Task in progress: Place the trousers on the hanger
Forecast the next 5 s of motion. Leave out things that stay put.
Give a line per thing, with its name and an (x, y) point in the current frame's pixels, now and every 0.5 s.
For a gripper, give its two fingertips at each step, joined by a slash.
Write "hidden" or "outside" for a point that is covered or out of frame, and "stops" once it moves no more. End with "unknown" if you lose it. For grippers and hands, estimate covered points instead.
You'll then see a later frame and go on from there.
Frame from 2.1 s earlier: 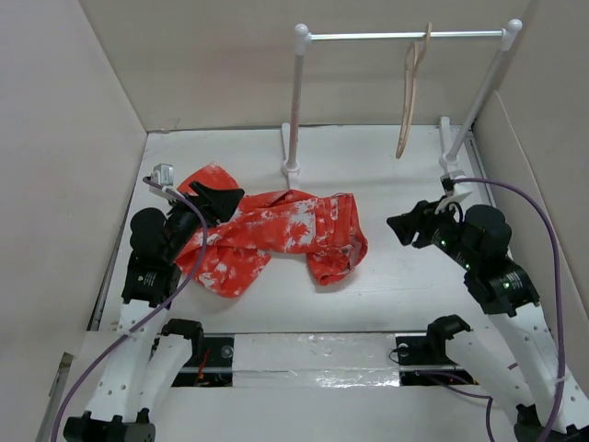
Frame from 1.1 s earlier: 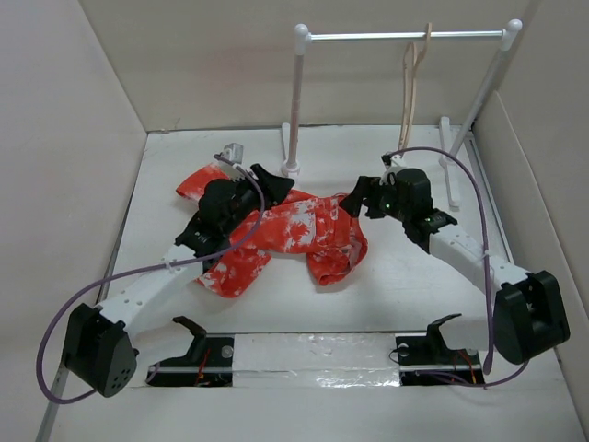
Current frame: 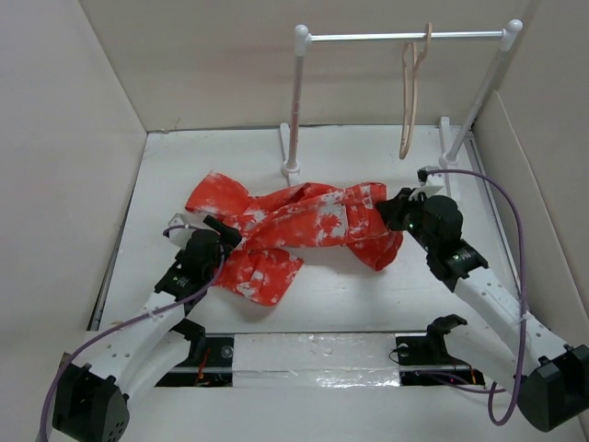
red and white trousers: (287, 227) (289, 231) (289, 232) (289, 233) (292, 234) (311, 226) (316, 228) (316, 228) (318, 224) (333, 236) (330, 239)
robot's left gripper: (215, 253)/(236, 230) (227, 256)/(243, 233) (223, 264)/(240, 240) (229, 251)/(231, 249) (217, 216)/(223, 209) (215, 255)/(235, 236) (238, 274)/(253, 262) (233, 217)/(235, 216) (167, 113)/(169, 111) (253, 167)/(278, 160) (204, 215)/(223, 198)
robot's right gripper: (379, 202)/(379, 202) (384, 210)/(384, 210) (384, 213)/(384, 213) (384, 211)/(384, 211) (374, 213)/(374, 213) (418, 189)/(418, 189) (413, 187)/(413, 187) (390, 203)/(390, 203) (432, 194)/(432, 194) (440, 213)/(440, 213) (410, 195)/(413, 195)

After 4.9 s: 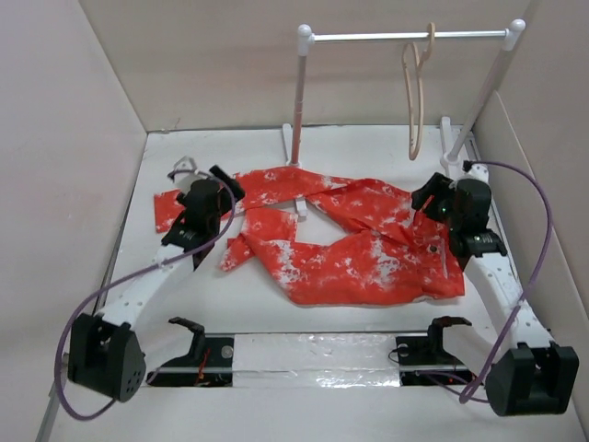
red and white trousers: (330, 239) (330, 239) (330, 239) (330, 239) (332, 241) (329, 227) (327, 226) (327, 226) (318, 224) (308, 222) (310, 227)
robot's left gripper: (214, 200)/(236, 184) (186, 241)/(197, 218) (190, 227)/(196, 210) (188, 216)/(189, 213) (164, 167)/(166, 165) (177, 137)/(180, 131) (212, 191)/(227, 176) (212, 262)/(227, 244) (224, 262)/(226, 260) (161, 150)/(164, 147) (138, 187)/(141, 184)
robot's right gripper: (413, 193)/(430, 200) (367, 225)/(367, 225) (347, 242)/(348, 241) (348, 240)/(349, 239) (350, 235)/(350, 234) (354, 225)/(355, 224) (329, 244)/(329, 244) (333, 242)/(333, 242) (335, 240)/(340, 238) (346, 240)/(356, 237) (363, 236)/(373, 234)

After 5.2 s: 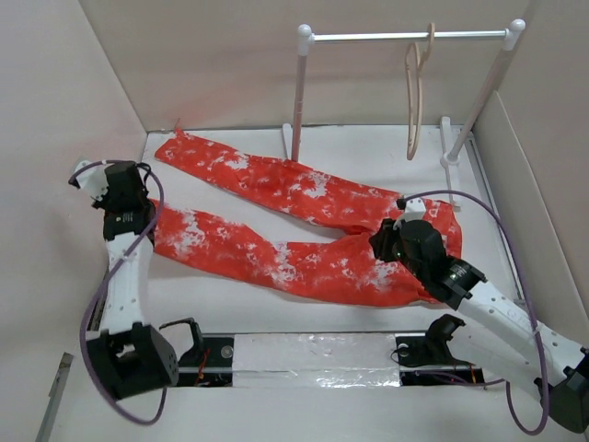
red and white trousers: (310, 228) (308, 229) (308, 229) (308, 229) (309, 229) (306, 225) (307, 224) (313, 227) (315, 223) (318, 216) (319, 215)
robot's left gripper: (124, 199)/(126, 196) (134, 197)/(145, 182) (139, 220)/(145, 212) (134, 254)/(142, 235) (144, 239)/(145, 236) (153, 193)/(155, 191) (145, 174)/(147, 172) (181, 180)/(183, 179) (173, 184)/(176, 183) (171, 186)/(174, 184) (180, 185)/(183, 184)
robot's right gripper: (370, 238)/(376, 237) (363, 242)/(364, 242) (353, 248)/(353, 248) (353, 251)/(353, 251) (354, 250)/(354, 250) (355, 247)/(372, 245) (429, 217)/(448, 231) (441, 223)/(457, 241) (452, 218)/(452, 218) (462, 180)/(476, 197) (474, 242)/(479, 252)

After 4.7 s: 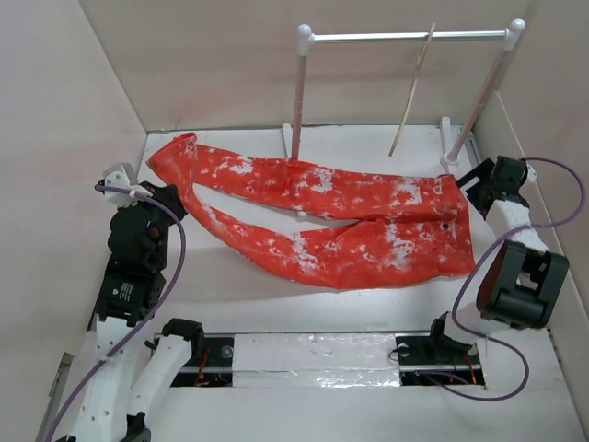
red and white trousers: (318, 215) (319, 215) (319, 215) (318, 216) (316, 216) (318, 211) (322, 201) (325, 193) (323, 190) (320, 186) (318, 186)
robot's left gripper: (172, 185)/(175, 184) (181, 185)/(184, 184) (178, 186)/(180, 184) (171, 184)/(174, 183) (153, 179)/(155, 177) (165, 190)/(167, 188) (151, 169)/(153, 167) (155, 160)/(157, 158) (166, 145)/(168, 143) (153, 160)/(172, 144) (163, 176)/(176, 160)
robot's right gripper: (464, 185)/(482, 206) (468, 256)/(472, 266) (461, 268)/(464, 276) (489, 243)/(489, 243) (500, 242)/(500, 242) (492, 219)/(492, 219) (484, 189)/(484, 189) (477, 184)/(477, 184) (471, 169)/(471, 169) (466, 152)/(479, 175) (427, 197)/(428, 198)

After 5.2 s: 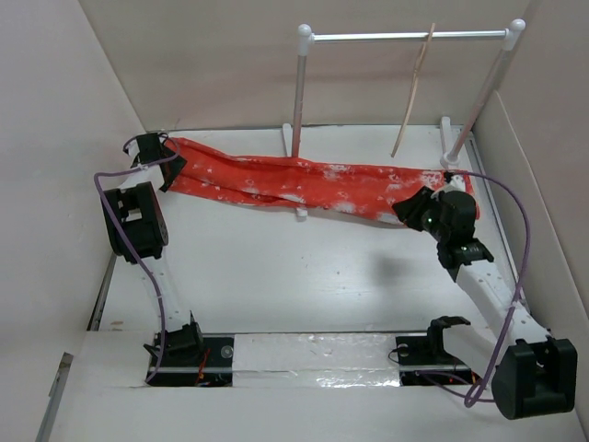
robot's left gripper: (171, 181)/(183, 166) (178, 170)/(181, 165) (176, 164)/(178, 162) (163, 162)/(168, 156) (165, 193)/(179, 175) (172, 197)/(188, 178) (178, 194)/(189, 177) (183, 166)/(184, 164) (187, 183)/(188, 181) (175, 194)/(184, 177) (171, 206)/(186, 184)
robot's right gripper: (393, 205)/(398, 207) (343, 230)/(348, 229) (324, 236)/(330, 236) (337, 227)/(343, 226) (369, 215)/(390, 222) (393, 216)/(410, 231) (393, 212)/(409, 225) (399, 217)/(399, 217) (399, 218)/(399, 218) (403, 209)/(413, 218) (406, 223)/(421, 239)

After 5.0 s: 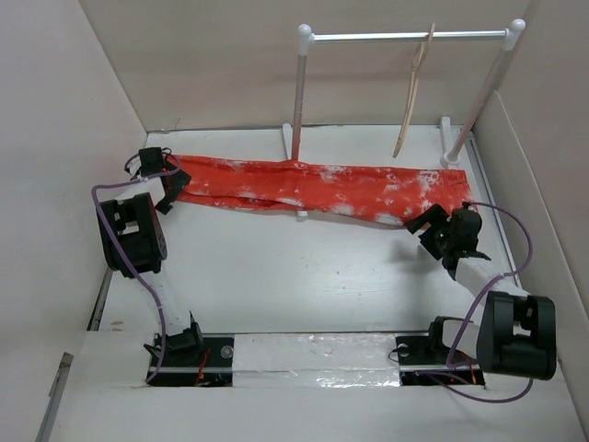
red and white trousers: (316, 189) (316, 189) (316, 191) (320, 196) (322, 201) (325, 215) (315, 233) (315, 233) (313, 232) stops
robot's left gripper: (171, 206)/(186, 184) (183, 194)/(184, 192) (179, 198)/(181, 196) (172, 212)/(174, 210) (173, 209)/(175, 207) (165, 202)/(167, 200) (156, 237)/(167, 221) (205, 193)/(209, 189) (273, 229)/(275, 229) (290, 247)/(292, 247) (313, 259)/(315, 259)
robot's right gripper: (406, 223)/(421, 239) (413, 223)/(414, 225) (420, 219)/(420, 219) (430, 216)/(444, 236) (434, 215)/(435, 216) (454, 221)/(454, 221) (469, 240)/(478, 266) (467, 234)/(471, 259) (466, 222)/(466, 222) (438, 193)/(438, 193) (417, 183)/(417, 183)

